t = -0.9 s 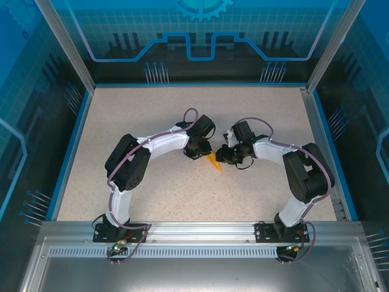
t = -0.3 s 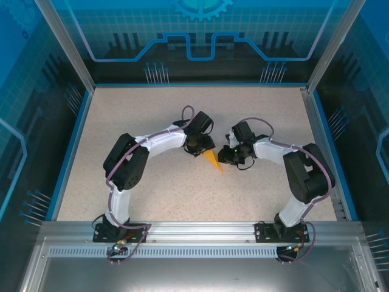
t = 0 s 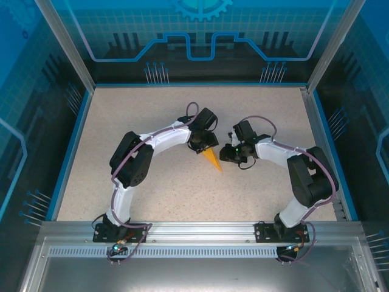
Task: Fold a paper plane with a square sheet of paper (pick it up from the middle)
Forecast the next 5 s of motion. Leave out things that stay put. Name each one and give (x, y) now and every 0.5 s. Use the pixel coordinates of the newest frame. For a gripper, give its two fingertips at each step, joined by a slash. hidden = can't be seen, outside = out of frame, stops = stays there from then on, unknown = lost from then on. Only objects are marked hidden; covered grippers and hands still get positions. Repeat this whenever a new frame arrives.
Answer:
orange paper plane: (209, 154) (209, 154) (210, 144) (214, 142) (217, 149) (218, 157) (217, 158) stops
robot's left gripper: (204, 150)/(213, 146) (203, 151)/(208, 150) (203, 147)/(204, 147) (208, 134)/(208, 134) (214, 146)/(215, 146) (211, 155)/(211, 155) (210, 156)/(211, 156) (210, 157)/(210, 157) (208, 159)/(209, 159) (205, 158)/(208, 156) (189, 149)/(196, 145)
robot's right gripper: (221, 158)/(226, 159) (223, 158)/(228, 159) (222, 153)/(232, 156) (235, 144)/(247, 149) (227, 149)/(236, 152) (216, 155)/(224, 157) (215, 157)/(223, 159) (212, 162)/(221, 164) (212, 165)/(220, 167) stops

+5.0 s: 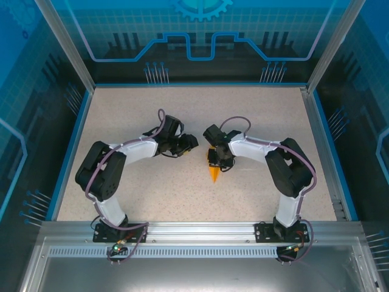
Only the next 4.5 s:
orange paper plane: (215, 159) (215, 159) (213, 156) (204, 145) stops
robot's left gripper: (190, 149)/(196, 145) (173, 153)/(188, 146) (158, 154)/(175, 144) (152, 156)/(170, 146) (152, 156)/(170, 146) (150, 156)/(168, 146) (121, 138)/(141, 128) (107, 146)/(128, 138) (122, 139)/(142, 137) (126, 136)/(146, 135)
robot's right gripper: (214, 165)/(218, 166) (215, 166)/(218, 166) (214, 162)/(216, 162) (204, 152)/(206, 152) (203, 153)/(207, 153) (198, 142)/(209, 142) (236, 123)/(259, 126) (266, 140)/(287, 142) (257, 137)/(278, 137) (254, 137)/(275, 135)

